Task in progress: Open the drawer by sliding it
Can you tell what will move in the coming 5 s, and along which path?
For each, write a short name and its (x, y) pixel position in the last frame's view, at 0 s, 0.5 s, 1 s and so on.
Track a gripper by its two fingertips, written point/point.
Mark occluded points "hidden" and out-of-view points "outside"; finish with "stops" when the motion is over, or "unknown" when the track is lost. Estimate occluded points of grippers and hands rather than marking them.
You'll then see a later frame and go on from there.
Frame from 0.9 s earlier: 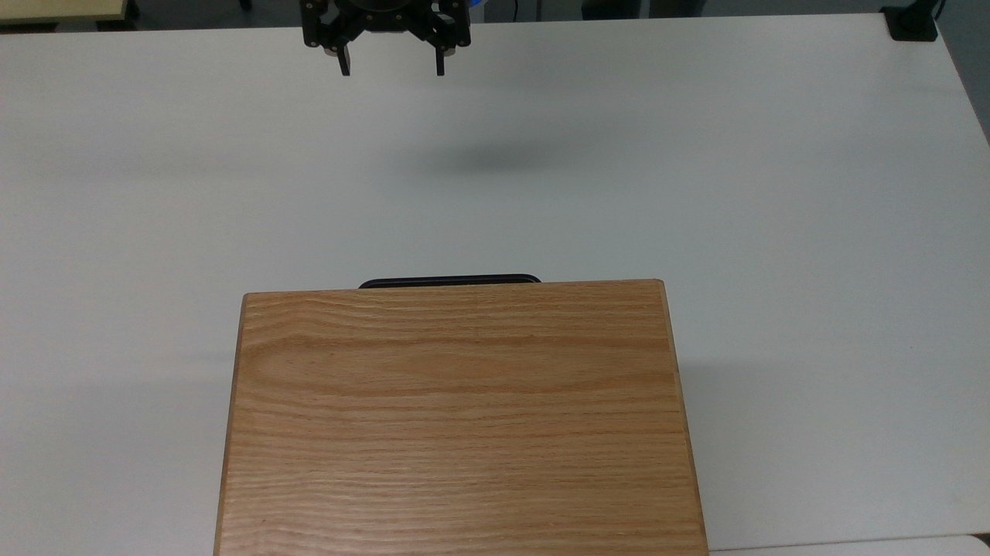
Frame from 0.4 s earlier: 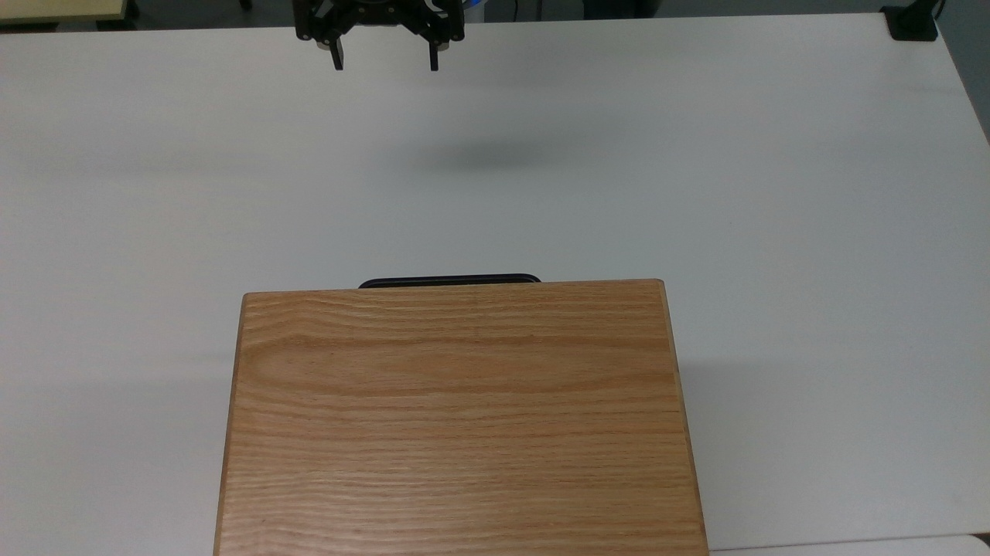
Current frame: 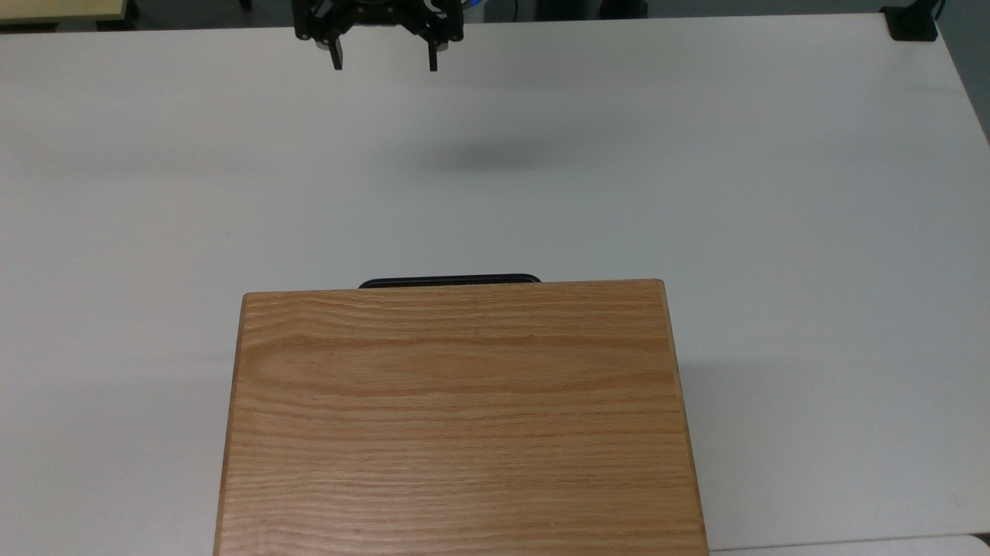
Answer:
wooden drawer with black handle: (456, 391) (456, 391) (456, 391) (456, 391) (456, 391) (456, 391) (456, 390) (456, 381) (454, 327) (450, 253) (449, 232)
gripper: (345, 61)/(430, 62) (355, 70)/(428, 97) (362, 110)/(385, 155) (435, 189)/(442, 234) (453, 263)/(457, 291) (454, 271)/(456, 284) (448, 276)/(452, 292) (446, 283)/(449, 292) (445, 230)/(447, 239) (437, 157)/(440, 164) (417, 112)/(425, 135)

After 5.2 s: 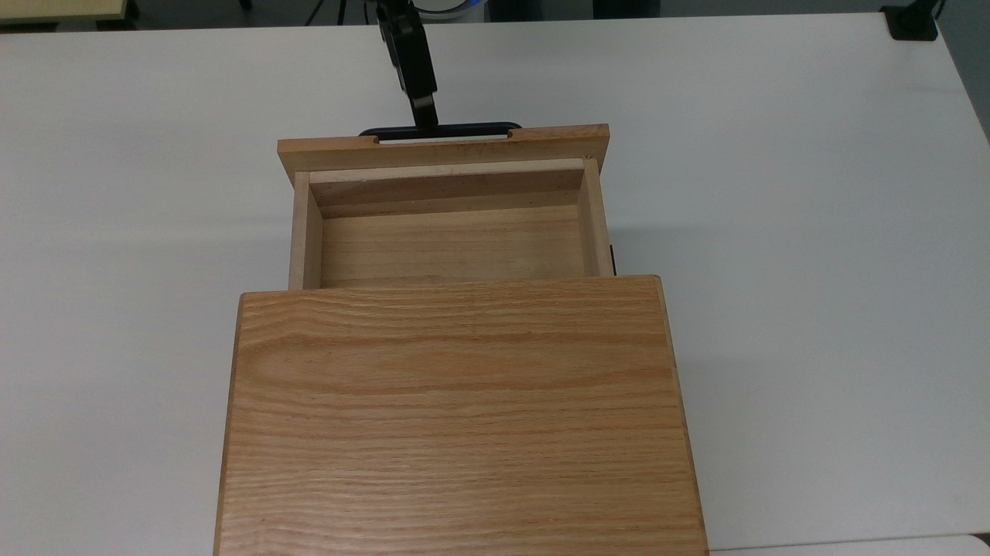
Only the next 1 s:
gripper: (414, 85)/(428, 121) (400, 18)/(464, 42) (344, 3)/(427, 13)

